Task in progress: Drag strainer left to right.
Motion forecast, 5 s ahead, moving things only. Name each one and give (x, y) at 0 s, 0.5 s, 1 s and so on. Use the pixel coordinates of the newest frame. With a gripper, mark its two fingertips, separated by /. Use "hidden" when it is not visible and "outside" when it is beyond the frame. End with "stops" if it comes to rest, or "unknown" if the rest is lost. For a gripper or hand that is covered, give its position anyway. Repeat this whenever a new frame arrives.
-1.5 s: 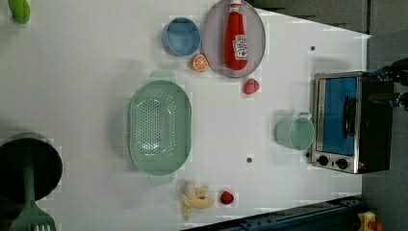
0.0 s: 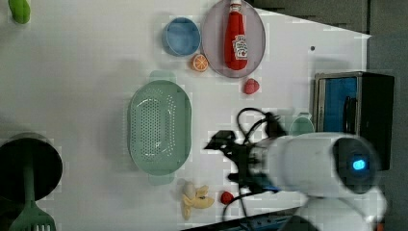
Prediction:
green oval strainer: (160, 128) (161, 128) (163, 129) (170, 130) (177, 129) (191, 127) (218, 126) (243, 125) (255, 124) (271, 123) (275, 124)
black robot gripper: (204, 148)/(228, 177) (181, 139)/(195, 170) (174, 128)/(181, 158) (173, 121)/(177, 153) (180, 121)/(184, 150) (201, 114)/(201, 144) (221, 111)/(222, 138) (242, 110)/(244, 137) (256, 109)/(258, 135) (273, 109)/(275, 135) (274, 117)/(284, 141)

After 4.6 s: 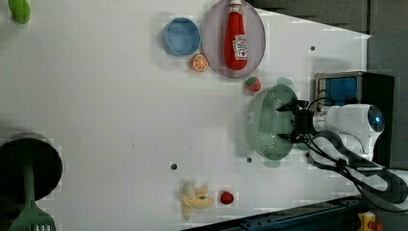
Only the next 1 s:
black robot gripper: (276, 109)/(277, 135) (276, 117)/(287, 142) (328, 110)/(342, 138)

